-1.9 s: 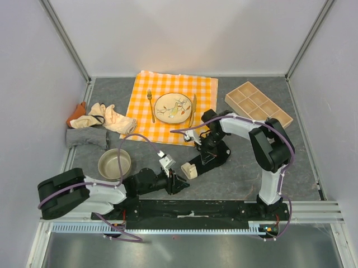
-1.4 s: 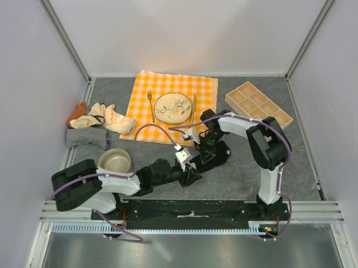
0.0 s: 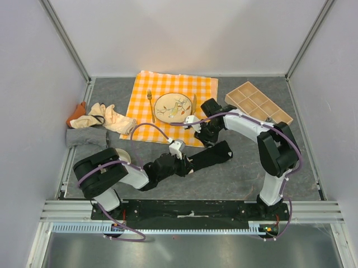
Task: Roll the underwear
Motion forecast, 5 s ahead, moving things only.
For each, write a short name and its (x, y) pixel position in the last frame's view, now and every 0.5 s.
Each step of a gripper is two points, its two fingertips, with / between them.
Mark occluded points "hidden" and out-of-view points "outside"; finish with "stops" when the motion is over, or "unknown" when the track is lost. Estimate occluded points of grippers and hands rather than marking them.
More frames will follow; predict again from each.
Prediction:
black underwear with beige waistband: (208, 158) (208, 159) (208, 159) (208, 159) (206, 159) (205, 159) (205, 160) (205, 160) (205, 159) (201, 159) (184, 172)
robot's left gripper: (192, 164)/(194, 165) (192, 164)/(194, 165) (192, 164)/(194, 165) (192, 164)/(194, 165) (189, 165)/(195, 167) (188, 162)/(195, 165) (196, 151)/(202, 158) (196, 154)/(202, 163) (195, 152)/(201, 160) (196, 159)/(196, 159) (177, 175)/(177, 175)
robot's right gripper: (205, 146)/(206, 143) (212, 155)/(212, 150) (216, 154)/(216, 154) (217, 151)/(218, 149) (216, 146)/(219, 139) (214, 148)/(216, 141) (214, 151)/(218, 138) (215, 154)/(218, 141) (215, 156)/(217, 143) (216, 159)/(217, 146) (210, 172)/(207, 158)

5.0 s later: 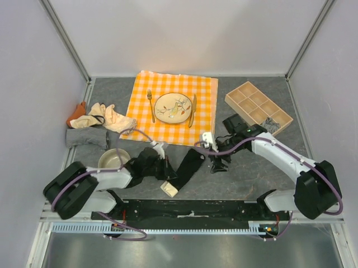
black underwear with beige waistband: (183, 172) (181, 165) (180, 162) (178, 161) (176, 162) (186, 168) (191, 171) (191, 171) (191, 170) stops
robot's left gripper: (178, 175)/(178, 175) (177, 169)/(177, 169) (177, 165)/(177, 165) (178, 165)/(178, 165) (171, 169)/(172, 166) (167, 165)/(171, 163) (173, 173)/(176, 179) (183, 195)/(186, 209) (194, 186)/(198, 202) (200, 185)/(201, 190) (201, 185)/(201, 185)
robot's right gripper: (210, 172)/(208, 158) (193, 187)/(184, 172) (192, 189)/(185, 176) (186, 179)/(182, 171) (185, 178)/(184, 176) (200, 189)/(200, 188) (200, 188)/(200, 187) (200, 188)/(200, 188) (200, 188)/(200, 188) (201, 189)/(201, 188) (203, 186)/(202, 182)

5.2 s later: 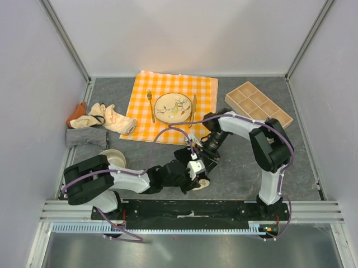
black underwear with beige waistband: (193, 167) (192, 167) (191, 166) (190, 164) (192, 169) (198, 178) (198, 177) (197, 174) (197, 170) (195, 167) (187, 166)
robot's left gripper: (200, 185)/(200, 185) (195, 181)/(195, 181) (196, 180)/(196, 180) (182, 178)/(185, 178) (188, 188)/(190, 196) (196, 186)/(199, 197) (202, 185)/(203, 191) (203, 186)/(203, 186) (201, 181)/(201, 181) (199, 179)/(199, 179) (185, 177)/(188, 179)
robot's right gripper: (205, 174)/(204, 169) (211, 183)/(206, 172) (203, 185)/(197, 176) (198, 179)/(196, 176) (201, 185)/(200, 183) (206, 191)/(205, 190) (206, 191)/(205, 189) (210, 173)/(208, 166) (215, 180)/(208, 164) (206, 184)/(199, 173) (197, 176)/(195, 172)

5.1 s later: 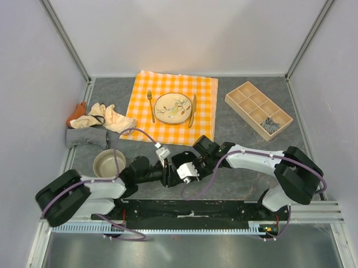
black underwear with beige waistband: (185, 166) (195, 176) (200, 181) (200, 180) (201, 176) (200, 173) (197, 169) (207, 175) (211, 180) (216, 180) (219, 179)
robot's left gripper: (184, 177)/(186, 180) (189, 190)/(192, 201) (199, 185)/(201, 198) (201, 191)/(201, 191) (199, 185)/(199, 185) (201, 180)/(201, 180) (196, 176)/(199, 178) (180, 175)/(185, 183) (198, 181)/(200, 193) (209, 182)/(210, 186) (212, 181)/(212, 181)
robot's right gripper: (197, 177)/(195, 173) (203, 185)/(201, 182) (207, 190)/(206, 187) (208, 189)/(207, 187) (210, 166)/(208, 156) (208, 184)/(202, 173) (206, 175)/(204, 173) (207, 175)/(206, 174) (212, 182)/(211, 181) (213, 183)/(212, 181) (218, 170)/(217, 160)

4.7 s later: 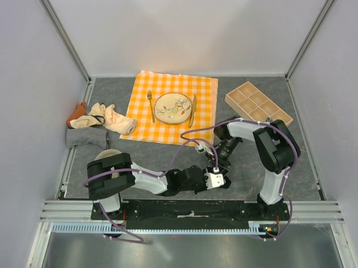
black underwear with beige waistband: (218, 180) (221, 179) (223, 178) (223, 178) (229, 154) (261, 109) (260, 110) (260, 114) stops
robot's left gripper: (211, 183)/(211, 183) (214, 181)/(214, 181) (215, 180)/(215, 180) (213, 178)/(214, 181) (193, 170)/(197, 177) (177, 157)/(184, 167) (175, 161)/(182, 171) stops
robot's right gripper: (216, 181)/(214, 177) (219, 173)/(219, 162) (218, 180)/(218, 171) (219, 178)/(219, 178) (227, 155)/(227, 155) (260, 106)/(260, 106) (258, 111)/(258, 111) (258, 118)/(258, 118) (258, 120)/(258, 117) (263, 116)/(266, 108) (262, 112)/(264, 107)

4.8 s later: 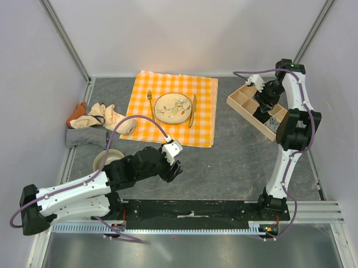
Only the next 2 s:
robot's left gripper: (175, 160)/(182, 170) (175, 160)/(182, 170) (175, 160)/(182, 169) (145, 133)/(157, 137) (126, 135)/(142, 138)
robot's right gripper: (262, 111)/(265, 105) (260, 117)/(260, 116) (259, 119)/(262, 114) (263, 106)/(276, 91) (257, 106)/(276, 105)

